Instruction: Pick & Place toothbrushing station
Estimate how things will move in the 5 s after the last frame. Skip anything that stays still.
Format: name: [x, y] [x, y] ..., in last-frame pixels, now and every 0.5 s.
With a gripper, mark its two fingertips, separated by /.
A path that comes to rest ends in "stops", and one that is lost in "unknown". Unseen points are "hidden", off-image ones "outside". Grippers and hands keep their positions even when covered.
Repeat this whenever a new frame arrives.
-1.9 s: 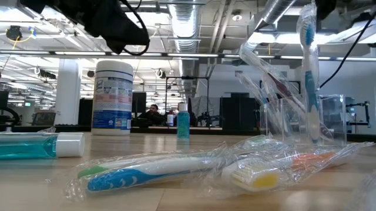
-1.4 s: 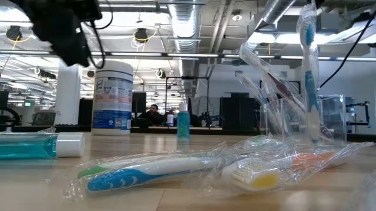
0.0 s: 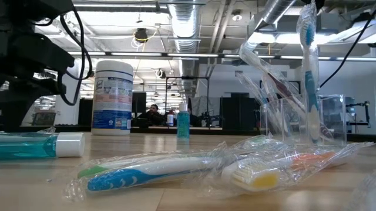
wrapped mint-green toothbrush: [18, 136] [23, 127] [29, 118] [34, 109] [84, 80] [134, 51] [184, 22] [201, 26] [209, 21] [214, 24] [218, 24]
robot's left gripper: [6, 135]/outside outside outside [25, 114]/[24, 113] [121, 34]/[120, 33] [166, 19]/[166, 19] [188, 13]/[188, 12] [204, 13]/[204, 12] [216, 7]/[216, 6] [220, 7]/[220, 6] [220, 9]/[220, 5]

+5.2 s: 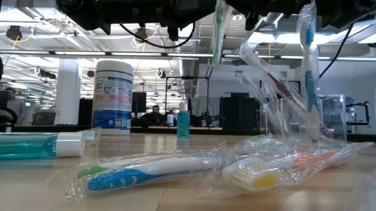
wrapped mint-green toothbrush: [220, 23] [240, 29] [264, 52] [274, 71] [277, 86] [279, 96] [280, 100] [279, 100] [277, 104] stops
robot's left gripper: [215, 6]/[216, 2] [193, 9]/[193, 3] [184, 7]/[183, 0] [181, 15]/[180, 8] [181, 15]/[180, 8] [181, 14]/[180, 8] [181, 14]/[180, 8] [181, 15]/[180, 9] [181, 15]/[180, 9] [181, 22]/[179, 16] [170, 45]/[168, 40]
robot's right gripper: outside [232, 4]/[232, 4] [256, 25]/[256, 25] [265, 47]/[265, 47] [268, 63]/[268, 63] [265, 77]/[265, 78] [265, 80]/[266, 82] [264, 78]/[265, 80] [261, 74]/[264, 78] [266, 60]/[269, 66] [278, 38]/[277, 46]

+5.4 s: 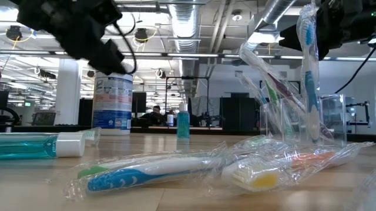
wrapped green and white toothbrush: [47, 139] [47, 139] [47, 139] [44, 139] [46, 138] [64, 128] [97, 103] [125, 67] [152, 32] [173, 16] [188, 13]
robot's left gripper: [126, 73]/[121, 69] [96, 108]/[90, 107] [83, 119]/[71, 117] [58, 141]/[45, 141] [56, 142]/[49, 142] [69, 132]/[68, 132] [117, 94]/[116, 94] [149, 38]/[149, 38] [161, 18]/[161, 18] [187, 7]/[187, 7] outside
robot's right gripper: [280, 35]/[279, 42] [280, 35]/[279, 42] [280, 35]/[279, 42] [280, 35]/[279, 42] [280, 36]/[279, 42] [280, 36]/[279, 42] [280, 35]/[279, 42] [279, 26]/[278, 33] [256, 14]/[255, 21] outside/[232, 5] outside

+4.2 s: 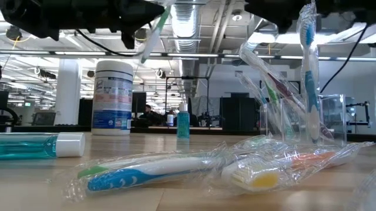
wrapped green and white toothbrush: [163, 18] [179, 14] [194, 11] [209, 8] [210, 7] [212, 6] [227, 6] [259, 6] [282, 20] [294, 42] [307, 64]
robot's left gripper: [164, 10]/[164, 10] outside [211, 0]/outside outside outside outside outside [187, 6]/[186, 0] stops
robot's right gripper: outside/[245, 8] outside/[230, 3] outside outside outside outside outside outside [280, 1]/[280, 2] [288, 29]/[288, 29] [296, 46]/[296, 46]

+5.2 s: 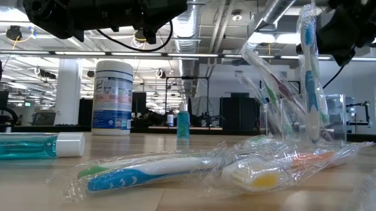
wrapped green and white toothbrush: [312, 73] [310, 84] [309, 88] [309, 89] [307, 92] [305, 96] stops
robot's left gripper: [187, 5]/outside [187, 5]/outside [187, 5]/outside [187, 5]/[186, 0] [187, 5]/[186, 0] [187, 5]/[186, 0] [187, 6]/[186, 0] [187, 10]/[187, 5] [168, 30]/[166, 23] [172, 69]/[174, 66] [187, 78]/[193, 78]
robot's right gripper: [298, 49]/[298, 49] [296, 66]/[296, 66] [295, 64]/[295, 65] [295, 63]/[295, 66] [291, 60]/[290, 66] [292, 32]/[288, 42] outside/[280, 3] outside outside/[255, 4] outside/[254, 4] outside/[255, 6]

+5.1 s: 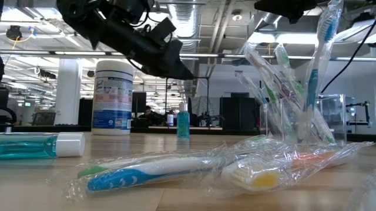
robot's left gripper: [187, 78]/[193, 78] [186, 79]/[192, 78] [191, 89]/[197, 89] [190, 97]/[197, 97] [187, 100]/[197, 99] [188, 105]/[196, 105] [188, 107]/[196, 107] [185, 110]/[193, 110] [184, 112]/[193, 112] [184, 118]/[193, 118] [183, 132]/[192, 133]

